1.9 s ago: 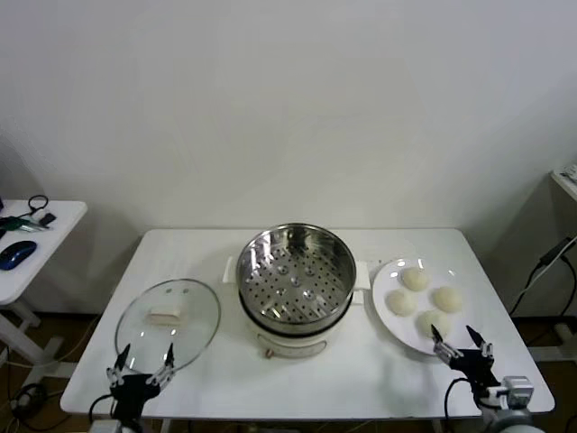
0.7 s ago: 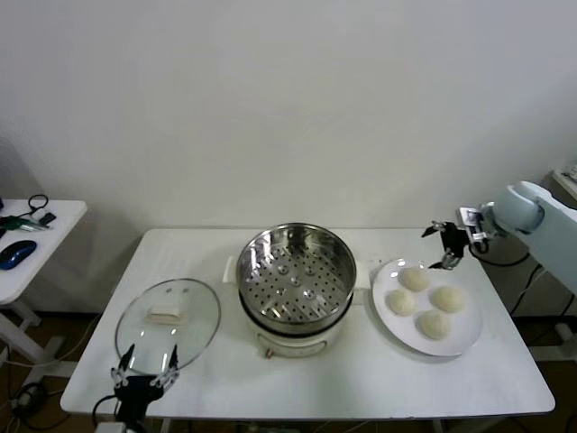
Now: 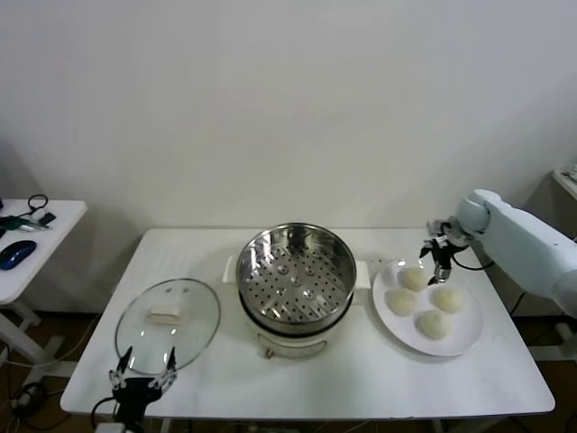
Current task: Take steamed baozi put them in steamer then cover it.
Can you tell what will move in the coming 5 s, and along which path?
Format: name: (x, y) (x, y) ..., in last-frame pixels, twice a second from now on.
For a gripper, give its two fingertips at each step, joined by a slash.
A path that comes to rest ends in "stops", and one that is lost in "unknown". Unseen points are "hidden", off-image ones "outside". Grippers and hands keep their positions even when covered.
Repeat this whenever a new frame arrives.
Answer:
white baozi: (415, 279) (413, 264) (412, 250) (366, 238) (316, 242) (295, 257) stops
robot's right gripper: (423, 259)/(430, 286) (418, 269)/(421, 287) (416, 252)/(421, 268) (354, 197)/(370, 212) (307, 243)/(328, 250) (288, 253)/(307, 257) (285, 251)/(312, 258) (318, 217)/(347, 236) (400, 237)/(414, 267) (409, 277)/(414, 306) (404, 293)/(407, 314)

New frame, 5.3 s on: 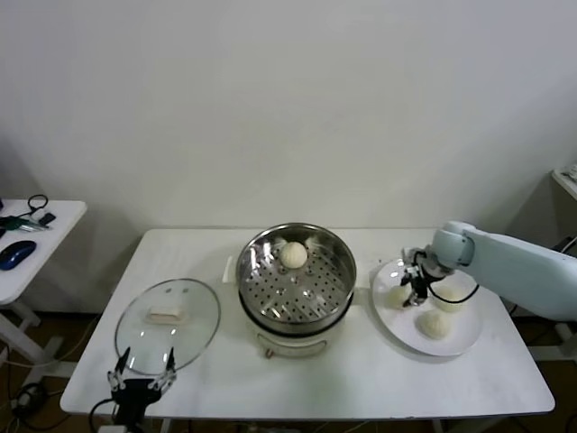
white baozi: (400, 297) (380, 230) (317, 238) (270, 270) (267, 274) stops
white baozi: (435, 324) (435, 324) (435, 324) (435, 324) (435, 324) (435, 324) (435, 324) (435, 324) (435, 323) (432, 317) (409, 281)
robot's right gripper: (404, 286)/(407, 306) (376, 220)/(381, 241) (298, 230)/(302, 254) (272, 259)/(276, 282) (269, 260)/(273, 288) (320, 225)/(329, 257) (421, 259)/(433, 291) (438, 298)/(449, 331) (435, 310)/(442, 338) (434, 311)/(440, 335) (412, 265)/(424, 288)

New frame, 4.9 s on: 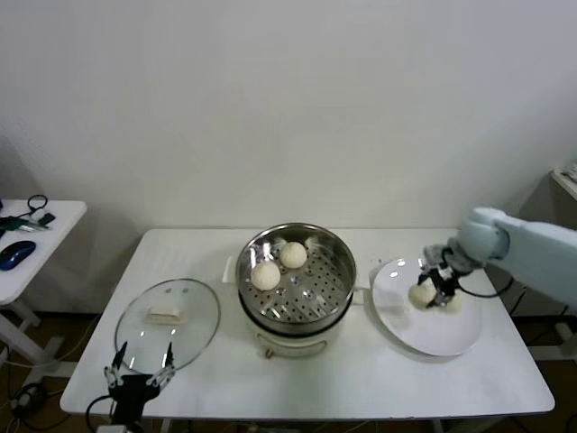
white baozi: (424, 295) (349, 227) (310, 281) (298, 298) (295, 304) stops
white baozi: (448, 299) (448, 299) (448, 299) (448, 299) (448, 299) (448, 299) (448, 298) (448, 296) (447, 294) (430, 266) (373, 233)
robot's right gripper: (420, 284)/(430, 307) (342, 220)/(364, 239) (296, 279)/(324, 288) (288, 301)/(314, 306) (293, 273)/(329, 283) (394, 218)/(418, 247) (446, 266)/(460, 296) (451, 281)/(463, 311) (448, 286)/(457, 311) (443, 268)/(450, 291) (365, 206)/(372, 233)

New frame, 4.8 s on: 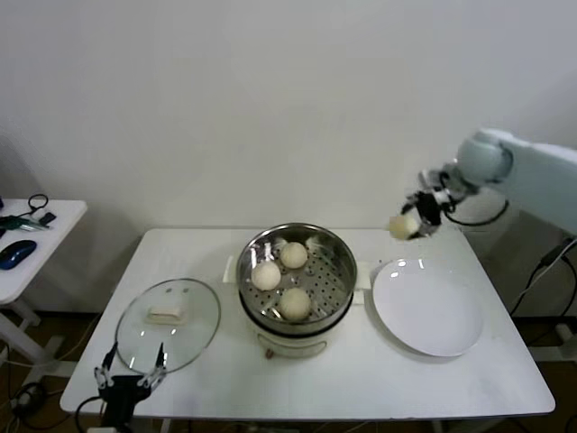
white baozi: (404, 226) (327, 244) (324, 271) (323, 278) stops
robot's left gripper: (116, 342)/(160, 341) (116, 341)/(161, 340) (118, 340)/(162, 340) (118, 340)/(162, 340) (115, 335)/(160, 335) (113, 317)/(159, 318) (103, 308)/(150, 311) (101, 305)/(139, 318) (134, 315)/(151, 333) (146, 307)/(157, 324) (153, 294)/(162, 312)
robot's right gripper: (404, 218)/(412, 243) (333, 231)/(339, 259) (330, 264)/(335, 290) (328, 260)/(334, 291) (327, 227)/(327, 261) (368, 169)/(346, 196) (440, 212)/(408, 223) (469, 304)/(434, 305) (481, 325)/(445, 323) (485, 335)/(447, 332) (491, 339)/(453, 335)

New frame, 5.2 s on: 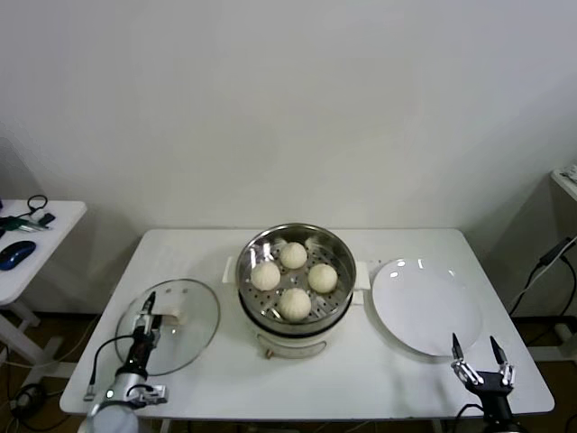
glass lid with white handle: (168, 326) (167, 325) (175, 300) (183, 275) (191, 251) (253, 258) (301, 266) (297, 271) stops
robot's left gripper: (154, 293)/(162, 309) (160, 300)/(162, 307) (151, 296)/(152, 298) (109, 251)/(111, 253) (171, 222)/(173, 225) (248, 223)/(249, 225) (291, 234)/(292, 236) (293, 241)/(293, 243) (291, 243)/(291, 245) (291, 242)/(291, 251) (287, 235)/(296, 259)
robot's right gripper: (492, 339)/(454, 334) (492, 337)/(454, 333) (493, 334)/(454, 330) (493, 334)/(454, 330) (485, 330)/(446, 326) (484, 322)/(445, 320) (482, 319)/(443, 316) (486, 319)/(447, 316) (490, 321)/(451, 317) (487, 319)/(448, 316) (485, 320)/(446, 317)

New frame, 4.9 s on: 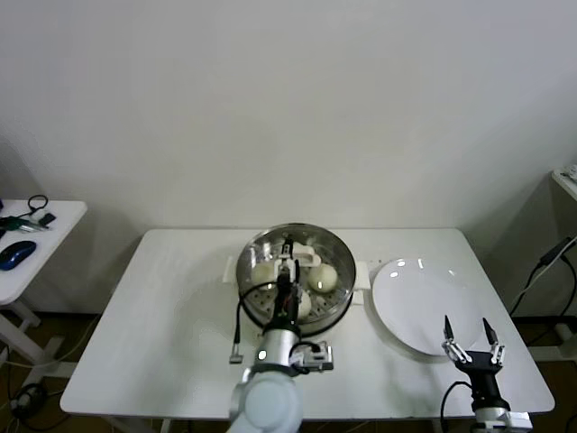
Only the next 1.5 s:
robot's left gripper: (290, 237)/(296, 259) (242, 229)/(272, 252) (154, 257)/(197, 267) (151, 298)/(188, 303)
robot's right gripper: (485, 320)/(446, 316) (482, 319)/(443, 315) (475, 316)/(437, 314) (471, 316)/(433, 314)

